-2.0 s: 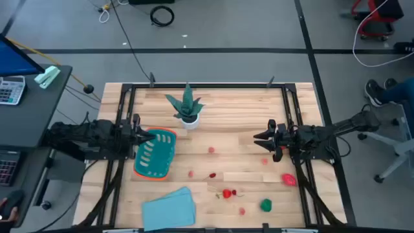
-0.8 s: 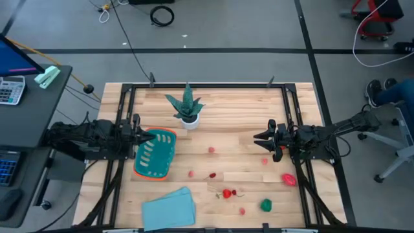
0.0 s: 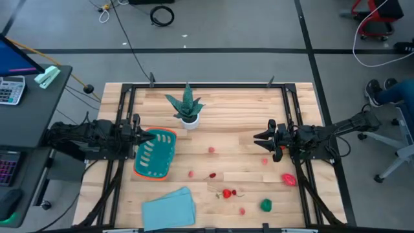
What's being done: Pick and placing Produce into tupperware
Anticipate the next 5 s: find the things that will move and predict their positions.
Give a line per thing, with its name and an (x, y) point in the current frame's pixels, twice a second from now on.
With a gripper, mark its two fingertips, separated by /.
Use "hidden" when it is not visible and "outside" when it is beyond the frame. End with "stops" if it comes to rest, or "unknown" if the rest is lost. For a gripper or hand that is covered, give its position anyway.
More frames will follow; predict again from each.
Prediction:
robot's left gripper: (156, 136)/(155, 137) (153, 133)/(153, 133) (153, 132)/(153, 134) (153, 128)/(153, 134) stops
robot's right gripper: (254, 142)/(253, 137) (254, 142)/(253, 137) (254, 142)/(253, 137) (257, 138)/(255, 133) (259, 132)/(258, 127) (253, 142)/(255, 137) (262, 155)/(265, 148) (275, 154)/(279, 145) (281, 150)/(285, 141) (273, 150)/(277, 141) (275, 150)/(281, 142)

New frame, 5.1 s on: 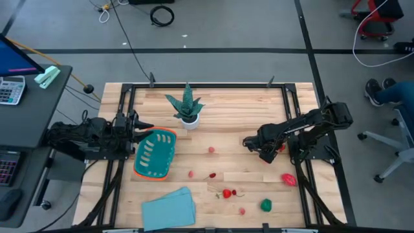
red strawberry: (280, 147) (280, 147) (279, 147) (278, 147) hidden hidden (231, 131) (202, 137) (174, 144) (161, 148) (160, 150)
robot's left gripper: (154, 126)/(153, 132) (154, 126)/(153, 132) (154, 127)/(154, 132) (154, 127)/(154, 132) (154, 127)/(154, 132) (154, 127)/(153, 132) (153, 126)/(153, 131) (152, 123)/(152, 129) (150, 116)/(151, 122) (131, 97)/(133, 104) (136, 99)/(138, 106)
robot's right gripper: (276, 150)/(282, 142) (276, 149)/(283, 143) (275, 152)/(283, 145) (273, 152)/(280, 147) (272, 152)/(279, 148) (265, 152)/(271, 148) (225, 132)/(231, 129) (188, 136)/(192, 130) (162, 148)/(165, 141) (157, 148)/(159, 141) (155, 155)/(157, 148)

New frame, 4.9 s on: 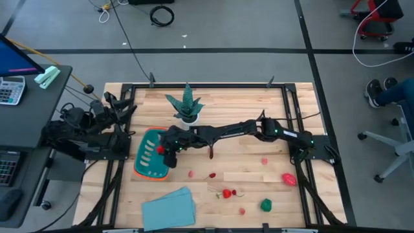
red strawberry: (160, 150) (158, 150) (163, 155) (162, 164) (161, 169) stops
robot's left gripper: (135, 99)/(138, 106) (136, 99)/(138, 106) (138, 101)/(140, 108) (137, 101)/(139, 108) (145, 88)/(147, 98) (184, 136)/(184, 144) (188, 167)/(188, 174) (191, 173)/(191, 180) (192, 169)/(192, 175) (189, 169)/(189, 175) (188, 168)/(188, 170)
robot's right gripper: (158, 154)/(159, 146) (157, 154)/(159, 147) (159, 155)/(160, 146) (181, 147)/(182, 138) (209, 148)/(213, 138) (226, 146)/(232, 138) (230, 148)/(237, 140) stops

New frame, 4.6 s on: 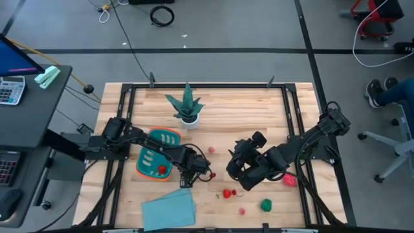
robot's left gripper: (189, 169)/(189, 174) (189, 165)/(189, 167) (159, 143)/(160, 146) (156, 147)/(156, 154) (172, 143)/(171, 152) (175, 140)/(173, 149) (175, 140)/(173, 149) (175, 140)/(173, 149) (175, 140)/(173, 149) (184, 141)/(183, 150) (181, 102)/(183, 110)
robot's right gripper: (229, 150)/(235, 142) (228, 150)/(235, 142) (229, 155)/(236, 147) (226, 156)/(233, 148) (210, 146)/(216, 140) (208, 151)/(214, 145) (206, 152)/(211, 146) (206, 149)/(210, 143) (207, 148)/(212, 142) (211, 148)/(217, 143) (196, 148)/(197, 147)

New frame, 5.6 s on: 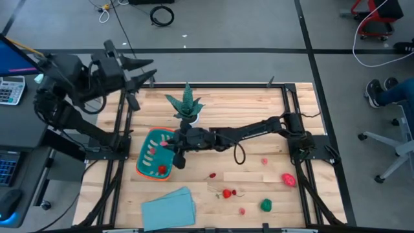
large pink oval fruit: (289, 179) (289, 179) (289, 179) (289, 179) hidden hidden (289, 179) (289, 179) (271, 176) (253, 172) (235, 168)
robot's left gripper: (154, 62)/(157, 70) (172, 71)/(175, 81) (173, 68)/(177, 78) (171, 75)/(175, 83) (171, 76)/(174, 84) stops
robot's right gripper: (163, 147)/(164, 143) (165, 141)/(167, 136) (188, 147)/(190, 141) (243, 179)/(247, 172) (270, 200)/(276, 193) (282, 189)/(288, 184) (287, 185)/(295, 179) (285, 185)/(294, 178) (284, 185)/(293, 179) (278, 188)/(285, 183) (228, 169)/(235, 163)

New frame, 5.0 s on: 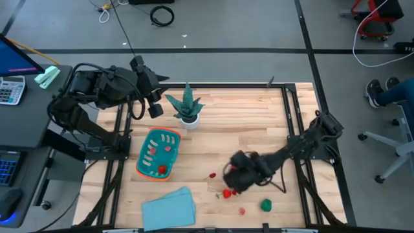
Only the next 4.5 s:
large pink oval fruit: (235, 168) (188, 142) (163, 148) (157, 154) (156, 155) (155, 156) (154, 157) hidden (153, 156) (154, 155)
robot's left gripper: (169, 79)/(172, 86) (170, 77)/(173, 84) (170, 71)/(173, 78) (169, 71)/(172, 77) (174, 111)/(175, 117) (199, 153)/(198, 159) (209, 179)/(208, 183) (210, 177)/(211, 185) (212, 171)/(217, 180) (211, 173)/(217, 180)
robot's right gripper: (228, 169)/(235, 163) (179, 147)/(183, 139) (162, 158)/(164, 148) (160, 154)/(163, 142) (216, 155)/(222, 144) (230, 168)/(237, 154) (237, 174)/(243, 162) (245, 184)/(249, 172) (255, 194)/(257, 182) (263, 202)/(263, 190)

